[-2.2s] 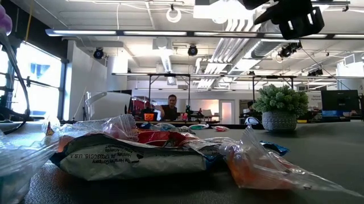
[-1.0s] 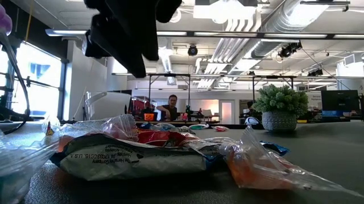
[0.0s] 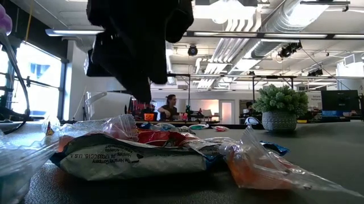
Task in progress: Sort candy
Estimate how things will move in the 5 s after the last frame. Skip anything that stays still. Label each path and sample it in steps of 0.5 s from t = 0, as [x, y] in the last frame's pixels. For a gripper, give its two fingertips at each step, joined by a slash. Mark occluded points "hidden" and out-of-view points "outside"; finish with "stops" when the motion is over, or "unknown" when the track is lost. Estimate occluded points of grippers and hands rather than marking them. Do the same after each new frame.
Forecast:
red Skittles packet: [161, 140] [163, 134] [163, 135] [160, 108] [150, 41] [144, 2] hidden hidden hidden hidden hidden
left gripper: [147, 103]/[162, 84] [129, 134]/[141, 138] [126, 138]/[138, 141] [129, 138]/[136, 141] outside outside outside outside outside outside [131, 11]/[136, 6]
right gripper: outside outside outside outside outside outside outside outside outside [232, 12]/[244, 19] [224, 44]/[237, 45]

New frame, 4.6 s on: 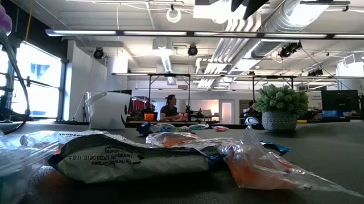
red and white wrapped candy: [221, 129] [221, 129] [221, 129] [221, 129] [221, 129] [221, 127] [227, 85] [232, 43] [257, 5] hidden hidden
left gripper: outside [131, 11]/[136, 6] [132, 21]/[137, 18] [133, 32]/[137, 31] [130, 24]/[135, 23] [126, 24]/[131, 23] [128, 23]/[132, 22] [129, 22]/[134, 21] [130, 19]/[136, 17] outside outside
right gripper: [232, 12]/[244, 19] [222, 52]/[235, 52] [218, 80]/[231, 82] [214, 108]/[227, 111] [209, 122]/[222, 124] [213, 125]/[224, 130] [222, 82]/[233, 88] [231, 39]/[241, 45] [255, 3]/[260, 5] outside outside

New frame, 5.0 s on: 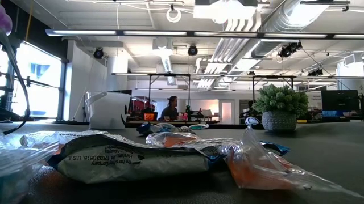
right gripper: outside outside [326, 46]/[329, 45] [236, 59]/[241, 63] [184, 73]/[189, 78] [191, 94]/[195, 95] [197, 114]/[200, 114] [196, 120]/[199, 120] [197, 125]/[200, 126] [199, 128]/[202, 130] [200, 129]/[202, 131]

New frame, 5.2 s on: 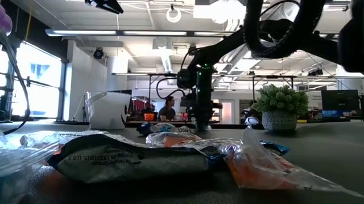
teal and white wrapped candy: [202, 127] [205, 114] [199, 66] [217, 36] [330, 6] hidden hidden hidden hidden hidden hidden
left gripper: [118, 14]/[123, 12] [118, 14]/[123, 12] [119, 14]/[124, 12] [120, 16]/[125, 13] outside outside outside outside [137, 7]/[140, 3] [136, 15]/[139, 11] [135, 25]/[138, 22]
right gripper: [200, 129]/[202, 131] [204, 116]/[206, 117] [200, 70]/[203, 71] [221, 42]/[224, 44] [333, 11]/[337, 12] outside outside [320, 22]/[322, 23] [231, 48]/[235, 55] [196, 68]/[200, 74] [177, 86]/[183, 90]

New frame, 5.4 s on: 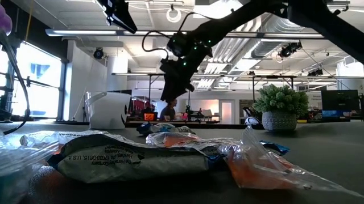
orange gummy in clear wrapper: [272, 166] [272, 166] [272, 166] [272, 166] [272, 166] [272, 166] [272, 166] [281, 174] [308, 175] [316, 176] [316, 176]
left gripper: [134, 33]/[137, 30] [133, 34]/[136, 31] [132, 35]/[136, 31] [132, 35]/[135, 32] [132, 35]/[135, 32] [132, 37]/[136, 34] [133, 45]/[137, 42] [133, 45]/[138, 41] [135, 46]/[139, 43] [135, 50]/[138, 46] [143, 84]/[147, 82]
right gripper: [162, 100]/[168, 103] [164, 106]/[170, 109] [167, 113]/[171, 116] [168, 117]/[171, 119] [169, 118]/[171, 120] [169, 118]/[172, 120] [169, 118]/[171, 120] [169, 119]/[172, 121] [172, 121]/[175, 125] [168, 102]/[171, 105] [200, 74]/[204, 76]

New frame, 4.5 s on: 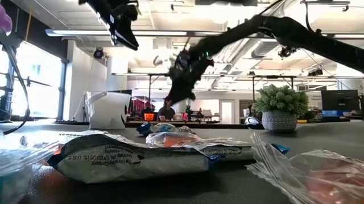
teal and white wrapped candy: [164, 126] [164, 126] [164, 126] [164, 126] [164, 127] [164, 126] [167, 116] [169, 79] [160, 39] [157, 18] [161, 11]
left gripper: [135, 50]/[138, 46] [143, 84]/[147, 82] [158, 103]/[160, 102] [159, 117]/[162, 116] [166, 125]/[169, 124] [163, 125]/[167, 125] [167, 116]/[170, 115] [169, 80]/[172, 79] [160, 40]/[163, 39] [158, 20]/[161, 19] [161, 13]/[164, 11]
right gripper: [168, 102]/[171, 105] [200, 74]/[204, 76] [208, 51]/[211, 55] [207, 49]/[211, 53] [206, 47]/[210, 52] [205, 47]/[209, 51] [205, 47]/[209, 51] [195, 46]/[198, 51] [174, 24]/[178, 29] [162, 6]/[167, 13] [161, 3]/[167, 11]

